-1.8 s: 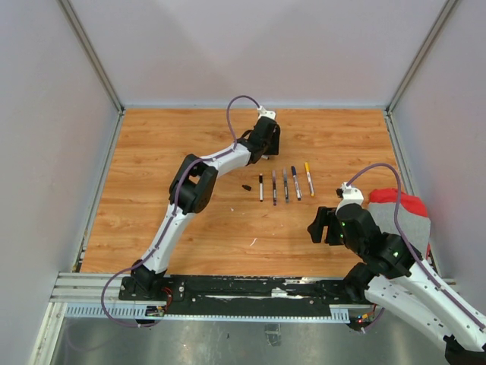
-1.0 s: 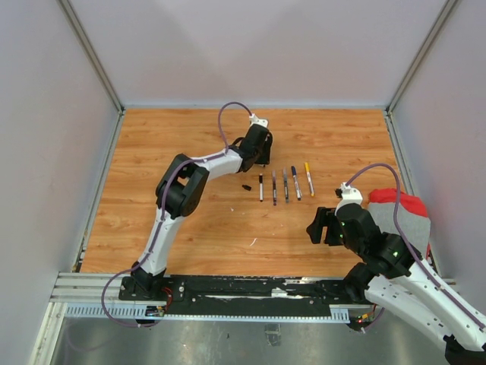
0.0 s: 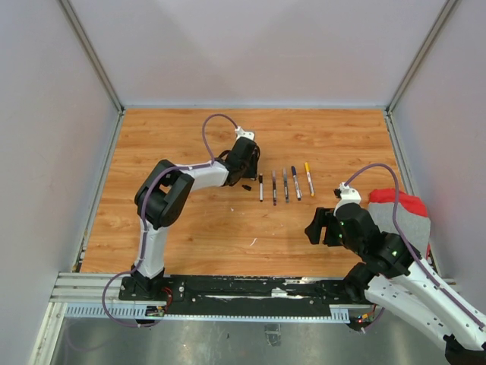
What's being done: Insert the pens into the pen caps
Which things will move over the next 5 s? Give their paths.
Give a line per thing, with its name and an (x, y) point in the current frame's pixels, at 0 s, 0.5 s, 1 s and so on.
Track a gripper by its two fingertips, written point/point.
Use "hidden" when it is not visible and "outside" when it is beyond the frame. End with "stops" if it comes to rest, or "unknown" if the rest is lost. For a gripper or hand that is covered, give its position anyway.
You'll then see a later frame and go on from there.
white pen: (248, 177) (242, 179) (240, 180) (240, 180) (240, 181) (241, 181) hidden hidden hidden hidden (242, 203)
robot's left gripper: (246, 169)/(255, 170) (245, 171)/(254, 171) (236, 157)/(251, 157) (227, 164)/(244, 161) (228, 176)/(244, 172) (232, 180)/(247, 176) (237, 181)/(248, 179) (240, 180)/(244, 179) (241, 179)/(243, 179) (239, 163)/(240, 163) (237, 188)/(239, 188)
robot's right gripper: (307, 229)/(327, 228) (306, 230)/(326, 229) (306, 230)/(326, 229) (306, 231)/(326, 230) (306, 232)/(326, 231) (307, 232)/(327, 231) (307, 232)/(327, 232) (307, 232)/(327, 232) (307, 232)/(327, 232) (307, 232)/(327, 231) (282, 215)/(298, 215)

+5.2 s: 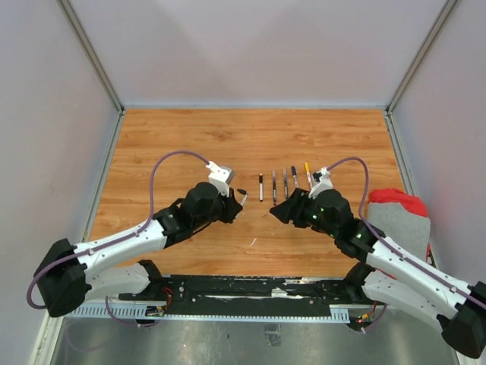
white pen: (242, 203) (249, 211) (248, 216) (247, 216) (247, 215) (248, 215) (250, 215) (248, 213) (234, 204) (208, 192) (184, 182)
robot's left gripper: (241, 206)/(242, 206) (247, 213)/(249, 214) (249, 214)/(250, 215) (249, 214)/(250, 215) (247, 213)/(253, 216) (250, 215)/(254, 216) (254, 214)/(255, 215) (252, 216)/(253, 217) (230, 205)/(232, 206) (201, 186)/(203, 187) (187, 188)/(189, 188)
robot's right gripper: (271, 210)/(282, 212) (257, 207)/(264, 210) (252, 205)/(258, 207) (246, 208)/(247, 209) (247, 206)/(248, 207) (248, 206)/(249, 207) (250, 204)/(251, 205) (251, 204)/(255, 205) (257, 200)/(270, 197) (245, 205)/(257, 197) (233, 195)/(243, 187)

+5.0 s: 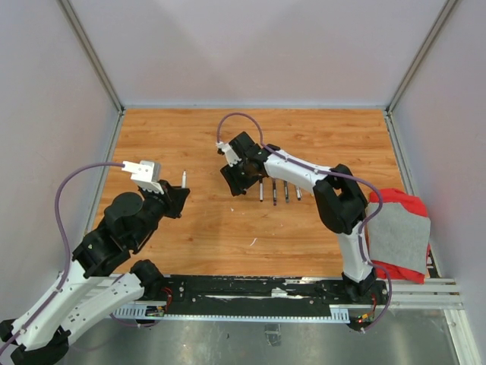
black pen cap: (241, 191) hidden hidden hidden hidden hidden hidden hidden hidden (262, 233) (262, 233)
robot's right gripper: (233, 194)/(242, 187) (238, 195)/(244, 190) (241, 194)/(243, 192) (248, 193)/(249, 192) (258, 213)/(259, 211) (263, 229)/(263, 227) (262, 234)/(262, 232) (262, 236)/(263, 230) (262, 232)/(269, 213) (254, 218)/(278, 212) (261, 216)/(282, 228)

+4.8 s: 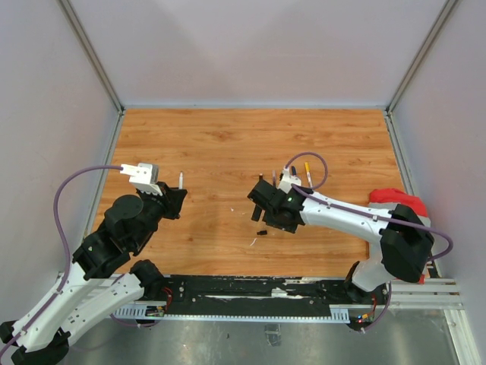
black pen cap: (262, 233) (262, 233) (262, 233) (262, 233) (262, 233) hidden hidden hidden hidden (271, 241) (271, 241)
robot's right gripper: (259, 217)/(283, 225) (263, 223)/(278, 233) (259, 228)/(271, 235) (258, 230)/(267, 236) (259, 231)/(264, 234) (262, 233)/(264, 233) (268, 232)/(270, 231) (271, 238)/(273, 237) (270, 241)/(273, 239) stops

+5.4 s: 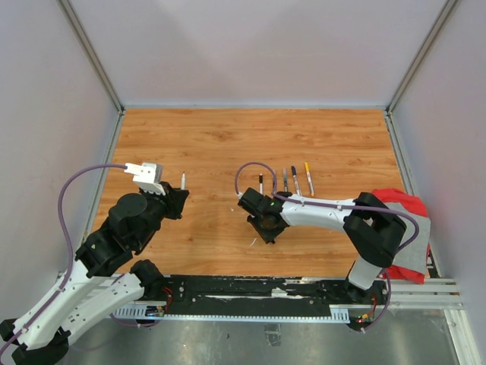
white pen: (183, 182) (182, 182) (189, 183) (210, 188) (231, 198) (249, 209) (257, 213) stops
black pen cap: (271, 241) (271, 241) hidden (270, 206) (272, 204) (275, 191) (274, 189) (270, 187) (266, 193) (265, 195) (264, 197)
robot's left gripper: (186, 190)/(187, 190) (185, 189)/(187, 189) (191, 190)/(193, 191) (208, 191)/(210, 192) (234, 208)/(235, 209) (250, 215)/(251, 216) (258, 218)/(259, 220) stops
robot's right gripper: (267, 240)/(271, 236) (268, 239)/(270, 237) (264, 221)/(266, 220) (267, 203)/(269, 202) (270, 199)/(272, 198) (276, 187)/(277, 187) (275, 185)/(276, 184) (271, 184)/(271, 183) (267, 190)/(267, 189) (266, 191)/(266, 190) (264, 192)/(264, 192)

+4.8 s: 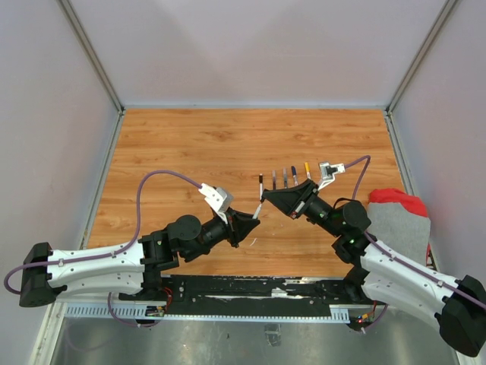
robot's left gripper: (258, 218)/(259, 219) (258, 218)/(259, 219) (258, 218)/(259, 219) (258, 218)/(259, 219) (258, 215)/(259, 216) (260, 216)/(261, 217) (260, 223)/(262, 224) (263, 218)/(264, 219) (251, 216)/(253, 217) (252, 196)/(254, 196) (247, 191)/(249, 191)
robot's right gripper: (264, 192)/(264, 192) (264, 193)/(264, 192) (264, 194)/(264, 194) (261, 198)/(261, 197) (260, 196)/(260, 195) (263, 201)/(263, 200) (262, 210)/(263, 209) (267, 212)/(271, 207) (284, 204)/(300, 199) (299, 206)/(321, 204) (303, 217)/(327, 216)

